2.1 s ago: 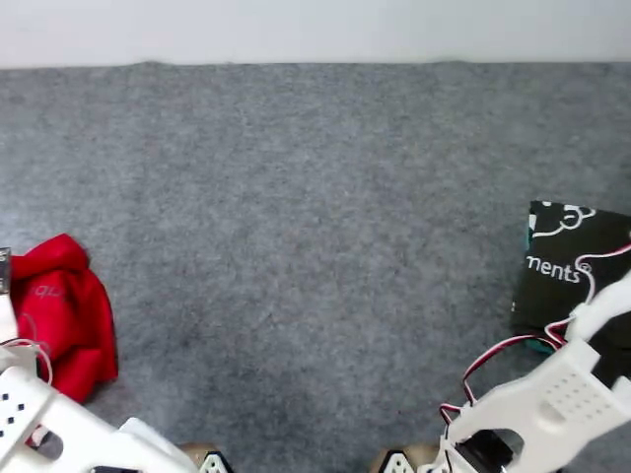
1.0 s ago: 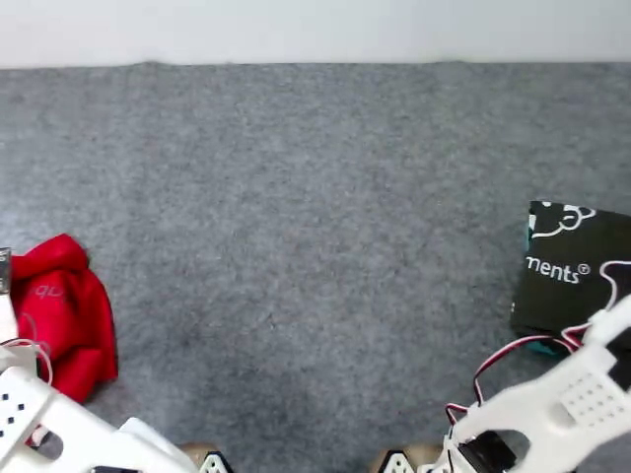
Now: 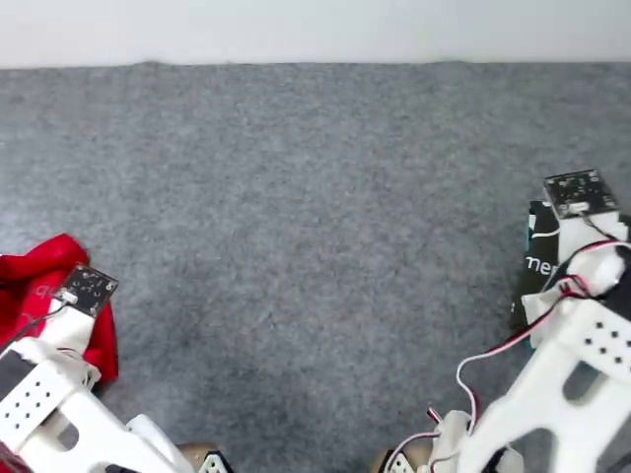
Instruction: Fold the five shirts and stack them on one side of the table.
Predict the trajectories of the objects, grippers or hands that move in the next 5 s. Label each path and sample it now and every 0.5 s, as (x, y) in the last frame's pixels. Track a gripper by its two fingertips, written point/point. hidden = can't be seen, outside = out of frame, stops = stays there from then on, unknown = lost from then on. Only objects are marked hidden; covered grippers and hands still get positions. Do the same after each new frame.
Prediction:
red T-shirt: (51, 327) (51, 327) (48, 276) (163, 286) (202, 299) (215, 309) (223, 315) (223, 314) (223, 314) (235, 299) (270, 255)
left gripper: (35, 344)/(76, 368) (57, 353)/(66, 359) (20, 244)/(32, 246) (177, 212)/(188, 221) (165, 230)/(189, 238) (98, 254)/(139, 262) (51, 280)/(98, 286) (34, 307)/(72, 311) (17, 334)/(46, 337) (10, 345)/(36, 347) (10, 345)/(36, 347)
right gripper: (561, 305)/(599, 297) (560, 307)/(600, 300) (565, 307)/(605, 300) (566, 306)/(606, 301) (531, 304)/(572, 295) (488, 301)/(529, 288) (440, 291)/(476, 277) (384, 270)/(407, 260) (327, 250)/(339, 242) (353, 193)/(360, 185) (383, 107)/(390, 99)

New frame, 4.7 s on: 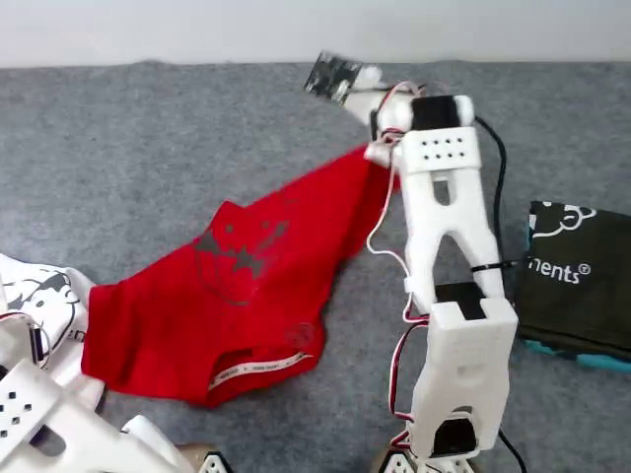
red T-shirt: (244, 290) (288, 233) (290, 236) (286, 240) (281, 245) (279, 245) (280, 246) (285, 249) (305, 263) (330, 268) (331, 268)
right gripper: (385, 160)/(392, 152) (382, 72)/(388, 64) (387, 114)/(397, 102) (331, 169)/(350, 148) (244, 239)/(265, 215) (205, 281)/(225, 255) (202, 306)/(216, 287) (230, 318)/(235, 310) (291, 326)/(295, 317) (363, 335)/(368, 322) (356, 343)/(367, 312)

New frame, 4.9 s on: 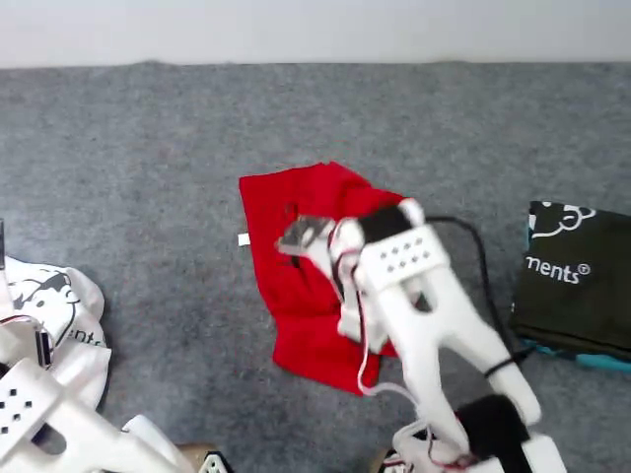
red T-shirt: (331, 268) (331, 267) (330, 266) (330, 266) (330, 266) (330, 266) (330, 266) (330, 266) (330, 266) (332, 262) (353, 256)
left gripper: (15, 349)/(40, 351) (15, 349)/(40, 351) (15, 349)/(40, 351) (15, 349)/(40, 351) (15, 349)/(40, 351) (15, 349)/(40, 351) (17, 351)/(42, 353) (17, 351)/(42, 353) (17, 351)/(42, 353) (19, 343)/(45, 345) (67, 296)/(109, 305)
right gripper: (358, 337)/(370, 306) (349, 367)/(358, 335) (341, 396)/(345, 364) (335, 399)/(340, 374) (328, 407)/(333, 380) (324, 425)/(329, 398) (328, 408)/(334, 380) (342, 396)/(346, 373) (344, 388)/(347, 378) (380, 362)/(384, 353) (446, 351)/(453, 342)

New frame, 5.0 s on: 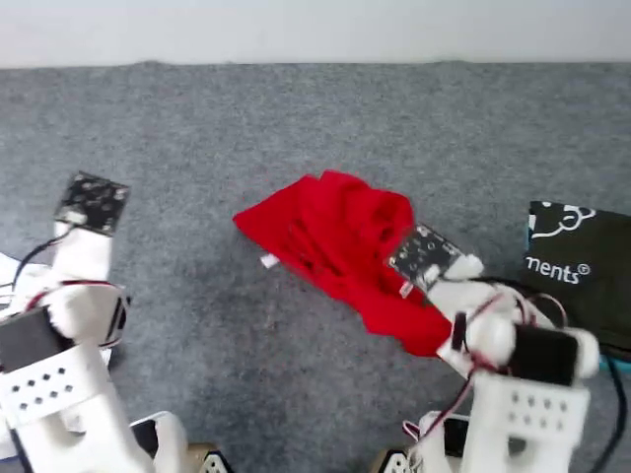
red T-shirt: (353, 256) (360, 262) (366, 267) (371, 272) (370, 271) (372, 238) (358, 194) (344, 177) (336, 194) (340, 254) (331, 243)
left gripper: (67, 296)/(109, 305) (132, 279)/(166, 297) (197, 262)/(222, 289) (252, 249)/(268, 280) (267, 254)/(275, 266) (214, 166)/(222, 175) (144, 89)/(152, 99) (67, 75)/(79, 83) (12, 106)/(29, 112) (71, 157)/(82, 168) (141, 143)/(149, 151)
right gripper: (446, 351)/(453, 342) (460, 353)/(467, 344) (475, 356)/(482, 347) (486, 358)/(494, 349) (486, 357)/(494, 348) (508, 296)/(518, 288) (582, 162)/(593, 155) outside outside (603, 115)/(612, 109) (516, 68)/(526, 61)

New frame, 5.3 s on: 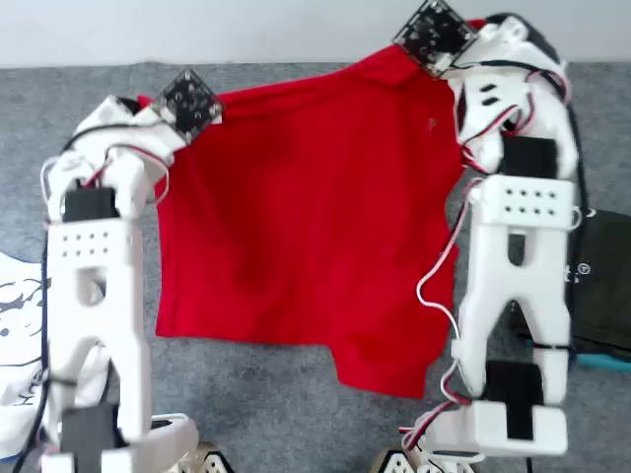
red T-shirt: (319, 214) (308, 195) (317, 242) (317, 262) (314, 267) stops
left gripper: (137, 103)/(146, 111) (136, 66)/(145, 74) (159, 173)/(167, 181) (148, 240)/(155, 248) (150, 256)/(157, 264) (178, 287)/(184, 295) (183, 281)/(190, 289) (187, 277)/(194, 285) (187, 283)/(194, 291) (175, 257)/(182, 265) (153, 254)/(160, 262)
right gripper: (481, 26)/(490, 18) (460, 13)/(470, 5) (440, 120)/(448, 111) (441, 215)/(448, 207) (434, 276)/(441, 267) (439, 272)/(446, 263) (438, 270)/(445, 261) (437, 268)/(444, 259) (437, 268)/(444, 259) (436, 285)/(443, 277) (436, 328)/(441, 319)

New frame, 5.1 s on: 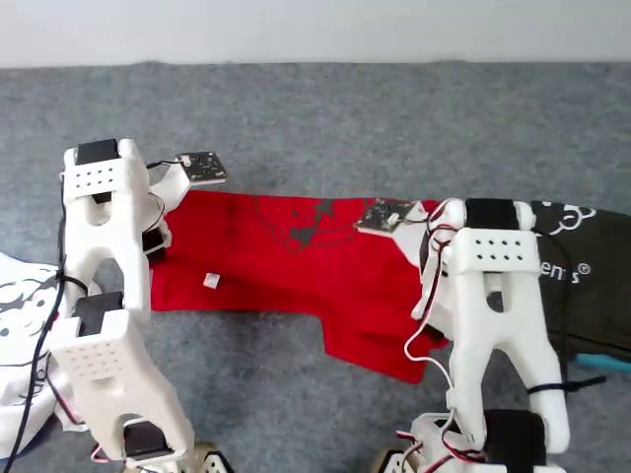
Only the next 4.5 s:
left gripper: (149, 255)/(156, 263) (149, 255)/(156, 263) (123, 236)/(143, 261) (152, 221)/(178, 232) (167, 222)/(193, 232) (162, 201)/(187, 211) (224, 208)/(246, 224) (324, 256)/(336, 281) (351, 296)/(358, 322) (377, 337)/(379, 362)
right gripper: (436, 337)/(441, 328) (428, 350)/(434, 340) (428, 312)/(445, 285) (397, 246)/(425, 227) (385, 229)/(414, 212) (381, 202)/(410, 186) (445, 193)/(476, 182) (520, 210)/(554, 206) outside outside

